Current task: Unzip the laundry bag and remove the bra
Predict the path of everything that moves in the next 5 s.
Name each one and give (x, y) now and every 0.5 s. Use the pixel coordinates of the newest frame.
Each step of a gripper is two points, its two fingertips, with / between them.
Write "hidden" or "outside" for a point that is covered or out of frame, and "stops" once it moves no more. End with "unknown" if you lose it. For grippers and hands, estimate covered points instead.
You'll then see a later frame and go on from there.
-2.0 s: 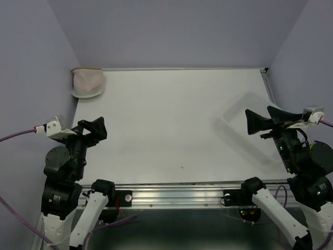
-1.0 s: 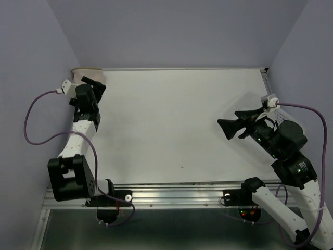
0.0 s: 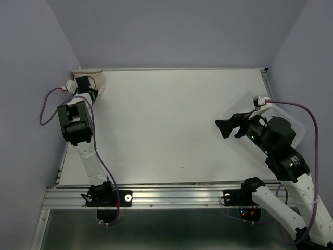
round white mesh laundry bag: (88, 83) (135, 92) (170, 110) (173, 123) (172, 123) (168, 124) (160, 128) (161, 137) (162, 143) stops
robot's left gripper: (93, 98)/(95, 94) (113, 90)/(113, 90) (151, 127)/(161, 124) (151, 126)/(165, 122) (168, 124)/(181, 121) (170, 121)/(170, 121) (158, 129)/(158, 129) (160, 142)/(160, 142) stops
robot's right gripper: (215, 120)/(231, 114) (216, 121)/(231, 115) (217, 124)/(232, 117) (214, 124)/(228, 118) (210, 127)/(224, 123) (208, 130)/(221, 125) (192, 132)/(201, 129) (185, 134)/(191, 132) (182, 143)/(186, 142) (180, 142)/(183, 141) (178, 142)/(181, 141)

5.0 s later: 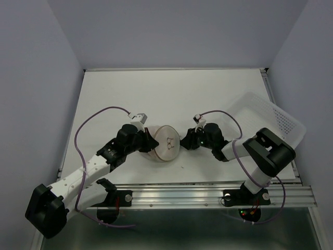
round white mesh laundry bag: (161, 143) (161, 144) (162, 144) (170, 134) (169, 136) (166, 134) (167, 130) (168, 130) (168, 132) (168, 130) (168, 129)
robot's left gripper: (158, 143)/(158, 143) (159, 144)/(159, 144) (156, 144)/(156, 144) (153, 116)/(165, 115) (148, 133)/(162, 128) (153, 149)/(163, 144) (159, 141)/(159, 141) (156, 140)/(156, 140) (156, 142)/(156, 142) (150, 117)/(160, 114) (151, 142)/(163, 136)
robot's right gripper: (178, 142)/(181, 141) (178, 141)/(180, 140) (181, 141)/(181, 141) (186, 141)/(186, 141) (183, 146)/(183, 146) (181, 144)/(181, 144) (183, 143)/(183, 143) (187, 140)/(187, 140) (189, 138)/(189, 138) (184, 141)/(184, 141) (183, 141)/(183, 141)

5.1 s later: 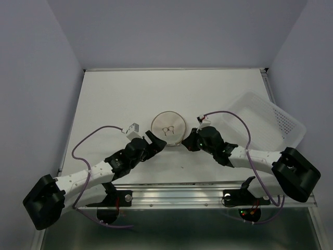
round white mesh laundry bag: (169, 129) (169, 128) (173, 126) (169, 127) (171, 129) (181, 121) (185, 124) (186, 124) (186, 126) (178, 133) (168, 137)
robot's left gripper: (155, 148)/(166, 142) (165, 143)/(173, 137) (170, 137)/(170, 137) (163, 140)/(164, 139) (157, 138)/(158, 138) (160, 122)/(171, 118) (165, 142)/(177, 137) (171, 138)/(181, 132) (181, 133)/(181, 133) (170, 137)/(170, 137) (154, 145)/(154, 145)
robot's right gripper: (182, 141)/(182, 141) (181, 141)/(181, 141) (181, 141)/(181, 141) (188, 136)/(188, 136) (188, 138)/(188, 138) (188, 140)/(188, 140) (185, 140)/(185, 140) (184, 139)/(184, 139) (186, 140)/(186, 140) (196, 133)/(196, 133) (198, 134)/(198, 134)

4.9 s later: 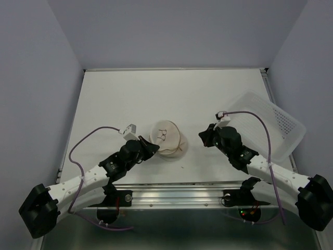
round white mesh laundry bag: (169, 140) (166, 127) (165, 130) (164, 131) (165, 132) (171, 132) (176, 132) (176, 132) (177, 132) (172, 132) (177, 135)
robot's left gripper: (158, 146)/(158, 146) (156, 131)/(156, 131) (156, 134)/(156, 134) (156, 136)/(156, 136) (155, 137)/(155, 137) (155, 138)/(155, 138) (152, 126)/(165, 120) (160, 141)/(172, 136) (172, 135)/(172, 135) (162, 136)/(162, 136) (153, 129)/(163, 124)
robot's right gripper: (199, 133)/(199, 133) (190, 141)/(192, 140) (177, 142)/(181, 140) (173, 142)/(176, 140) (178, 137)/(178, 137) (182, 137)/(182, 137) (183, 139)/(183, 139) (181, 143)/(181, 143) (183, 142)/(183, 142) (189, 139)/(189, 139) (187, 140)/(187, 140)

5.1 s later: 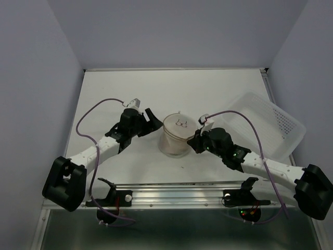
round white mesh laundry bag: (177, 135) (177, 135) (177, 134) (172, 135) (174, 136) (174, 135) (174, 135) (173, 128) (171, 132) stops
robot's left gripper: (151, 128)/(163, 124) (160, 134)/(172, 129) (168, 136)/(169, 136) (156, 135)/(156, 135) (152, 127)/(156, 125) (154, 130)/(166, 124) (164, 135)/(168, 134) (159, 127)/(159, 127) (156, 129)/(156, 129) (147, 122)/(159, 116) (158, 137)/(170, 132)

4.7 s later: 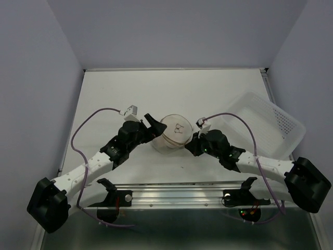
round white mesh laundry bag: (172, 134) (172, 132) (171, 131) (165, 134) (159, 134) (158, 132) (158, 132) (158, 132) (158, 132) (158, 132) (165, 135)
robot's left gripper: (154, 131)/(165, 125) (165, 136)/(168, 135) (163, 131)/(163, 131) (157, 140)/(157, 140) (149, 139)/(149, 139) (142, 140)/(153, 132) (138, 114)/(154, 110) (146, 117)/(156, 117) (152, 117)/(152, 118) (152, 111)/(152, 111) (190, 122)/(191, 122)
robot's right gripper: (185, 145)/(185, 145) (183, 144)/(183, 144) (187, 141)/(187, 141) (186, 142)/(186, 142) (186, 138)/(193, 135) (189, 138)/(200, 134) (194, 137)/(207, 132) (196, 138)/(209, 133) (196, 138)/(209, 133) (196, 138)/(209, 133) (215, 127)/(230, 126)

